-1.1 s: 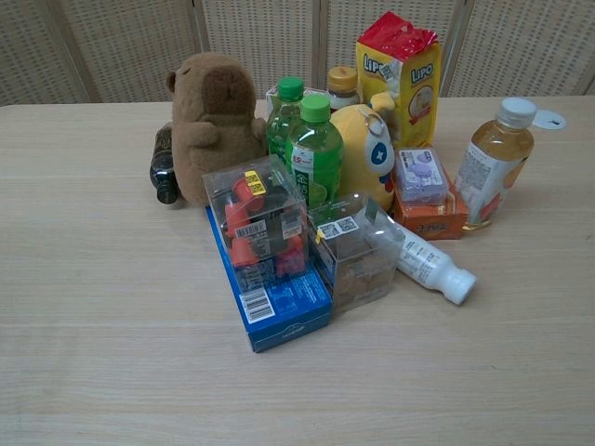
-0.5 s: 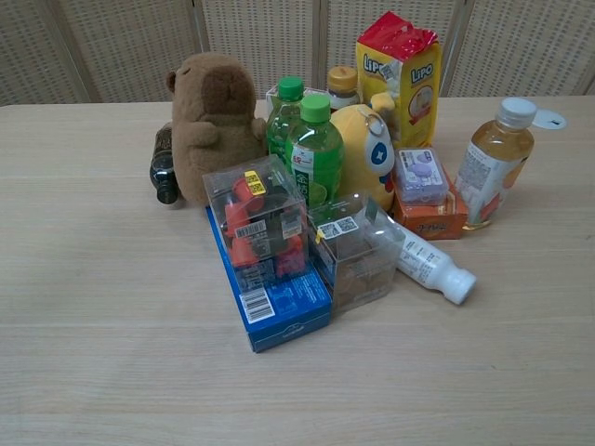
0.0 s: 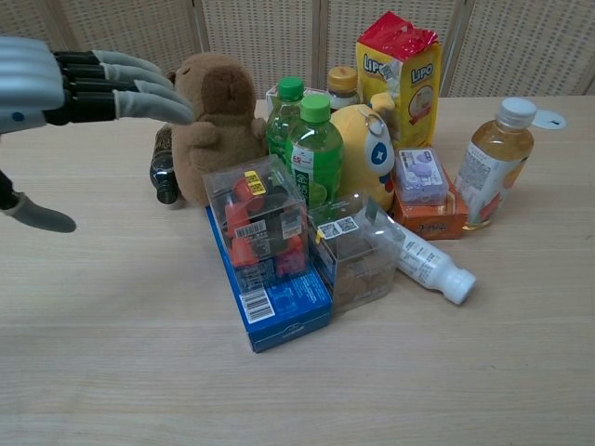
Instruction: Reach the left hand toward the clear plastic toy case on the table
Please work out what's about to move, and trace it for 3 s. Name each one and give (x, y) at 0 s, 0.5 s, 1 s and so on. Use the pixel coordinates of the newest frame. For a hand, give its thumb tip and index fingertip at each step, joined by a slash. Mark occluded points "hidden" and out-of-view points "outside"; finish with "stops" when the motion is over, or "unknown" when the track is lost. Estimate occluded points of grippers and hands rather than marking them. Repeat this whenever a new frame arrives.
clear plastic case with red toy: (258, 224) (258, 224) (258, 224) (259, 227) (257, 160) (250, 45) (249, 0)
clear plastic case with brown toy: (354, 252) (354, 252) (354, 252) (354, 252) (364, 256) stops
left robot hand: (73, 226)/(192, 118) (152, 242)/(273, 155) (204, 262)/(319, 187) (245, 272)/(306, 223) (249, 206)/(313, 139) (245, 128)/(314, 39) outside

